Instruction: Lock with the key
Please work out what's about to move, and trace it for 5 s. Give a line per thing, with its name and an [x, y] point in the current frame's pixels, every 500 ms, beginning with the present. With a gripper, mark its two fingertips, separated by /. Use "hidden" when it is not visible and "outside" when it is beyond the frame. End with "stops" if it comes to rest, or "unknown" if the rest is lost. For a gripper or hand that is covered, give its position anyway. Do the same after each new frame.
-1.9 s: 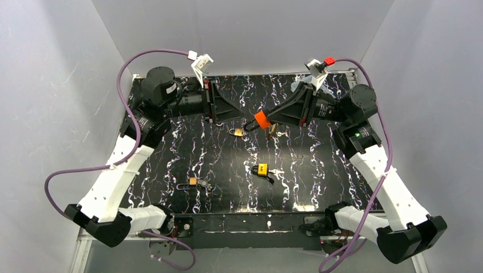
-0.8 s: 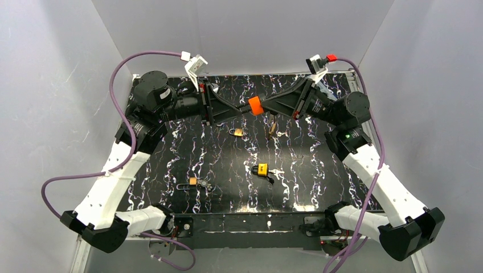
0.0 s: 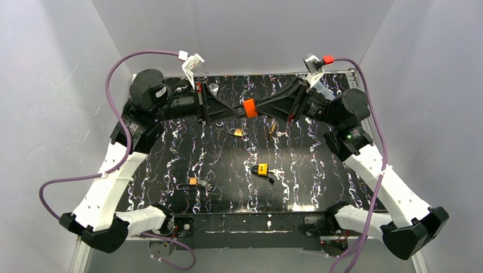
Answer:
orange padlock: [248, 109] [245, 108] [244, 108] [243, 106] [242, 106] [242, 105] [241, 104] [240, 112] stops
robot's right gripper: [255, 107]/[255, 104] [251, 107]/[251, 103] [249, 107]/[249, 104] [248, 106]/[249, 103] [247, 106]/[248, 102] [246, 105]/[247, 101] [246, 104]/[247, 101] [259, 121]/[259, 117] [258, 125]/[257, 120] [256, 122]/[259, 117] [255, 120]/[259, 114]

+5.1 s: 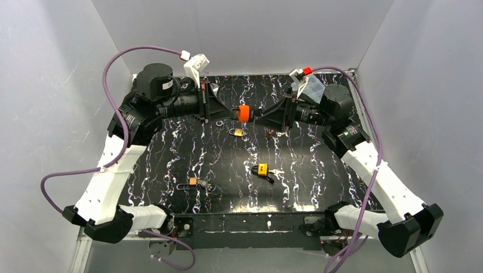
orange padlock: [242, 113] [240, 113] [227, 114] [200, 125] [193, 138] [192, 138] [192, 138] [192, 138] [192, 138] hidden hidden
black-headed keys: [257, 115] [258, 116] [262, 113] [237, 120] [219, 125] [209, 130] [205, 134] [205, 138] hidden hidden hidden
robot's left gripper: [233, 113]/[233, 113] [232, 113]/[232, 113] [221, 112]/[221, 112] [193, 128]/[193, 128] [191, 134]/[191, 134] [188, 134]/[192, 133] [179, 130]/[196, 123] [181, 136]/[200, 129] [172, 136]/[193, 128] [158, 134]/[180, 126] [159, 135]/[181, 126]
robot's right gripper: [255, 120]/[259, 114] [257, 116]/[257, 116] [270, 112]/[270, 112] [237, 119]/[237, 119] [216, 121]/[216, 121] [208, 130]/[208, 130] [202, 131]/[203, 131] [199, 134]/[208, 135] [197, 162]/[206, 156] [192, 179]/[199, 170] [190, 182]/[196, 172]

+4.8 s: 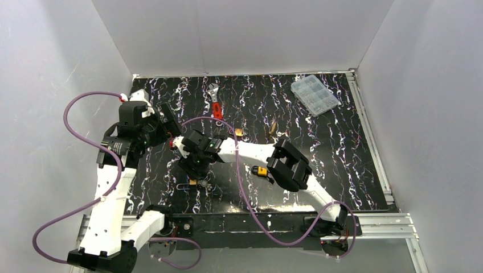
long-shackle brass padlock: [189, 183] [188, 183] [187, 183] [194, 183] [213, 156] [231, 146] [240, 146] [245, 145] [249, 133] [252, 120] [253, 117]
silver keys with grey fob: [205, 185] [205, 185] [205, 185] [212, 189] hidden hidden [257, 161] [257, 161] hidden [263, 137] [265, 134]
robot's left gripper: [158, 135]/[181, 126] [159, 135]/[181, 126] [159, 135]/[181, 126] [162, 133]/[184, 125] [184, 118]/[202, 114] [217, 123]/[225, 124] [232, 132]/[236, 137] [236, 141]/[238, 143] [238, 144]/[238, 144] [242, 127]/[242, 127] [243, 115]/[243, 115]
robot's right gripper: [190, 179]/[196, 170] [189, 184]/[195, 173] [191, 185]/[194, 177] [202, 183]/[205, 177] [219, 156]/[223, 150] [239, 147]/[244, 142] [247, 151]/[251, 145] [248, 151]/[252, 145] [248, 150]/[252, 144] [249, 143]/[258, 130] [261, 134]/[266, 119]

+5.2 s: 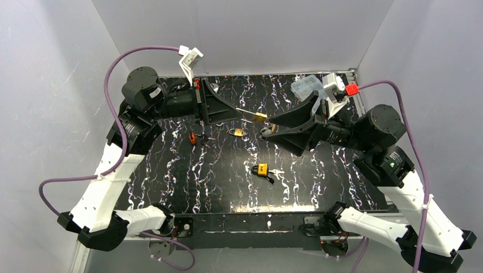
long-shackle brass padlock: [254, 116] [254, 118] [253, 113] [253, 113] [253, 113] [251, 115] [246, 118] [244, 118] [244, 118] [243, 117] [240, 117]
silver keys with grey fob: [266, 132] [266, 136] [269, 132] [267, 130] [265, 130] [266, 134] [263, 136] [263, 135] [262, 134] [260, 134] [256, 136]
robot's left gripper: [242, 115]/[242, 115] [242, 115]/[242, 115] [243, 111]/[243, 111] [243, 109]/[243, 109] [243, 108]/[243, 108] [241, 111]/[241, 111] [237, 114]/[237, 114] [237, 116]/[237, 116] [239, 115]/[239, 115] [240, 114]/[240, 114] [230, 115]/[230, 115]
robot's right gripper: [266, 135]/[269, 118] [272, 120]/[273, 105] [265, 113]/[265, 105] [263, 113]/[263, 108] [258, 115]/[258, 111] [257, 119]/[257, 117] [254, 121]/[253, 120] [250, 122]/[249, 120] [249, 120]/[249, 119] [248, 118]/[248, 117] [259, 125]/[260, 115]

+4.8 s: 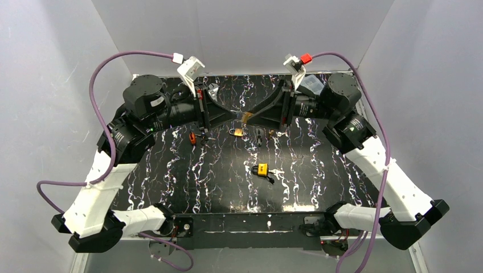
long-shackle brass padlock: [241, 116] [236, 121] [236, 120] [236, 118] [234, 115] [226, 130] [216, 152] [210, 165] stops
silver keys with grey fob: [259, 136] [250, 138] [245, 134] [245, 135] [251, 138] [244, 148] [230, 159] [222, 165] stops
robot's left gripper: [236, 113]/[236, 113] [229, 117]/[229, 117] [231, 116]/[231, 116] [231, 115]/[231, 115] [228, 111]/[228, 111] [211, 141]/[211, 141] [205, 161]/[205, 161] [207, 162]/[208, 161] [202, 155]/[212, 153] [196, 132]/[218, 129] [199, 117]/[221, 118]
robot's right gripper: [247, 120]/[248, 112] [256, 127]/[258, 117] [243, 131]/[248, 122] [246, 126]/[246, 126] [253, 129]/[253, 129] [237, 148]/[237, 148] [224, 158]/[224, 158] [217, 164]/[217, 164] [214, 161]/[215, 160] [211, 154]/[221, 152] [236, 123]/[249, 120]

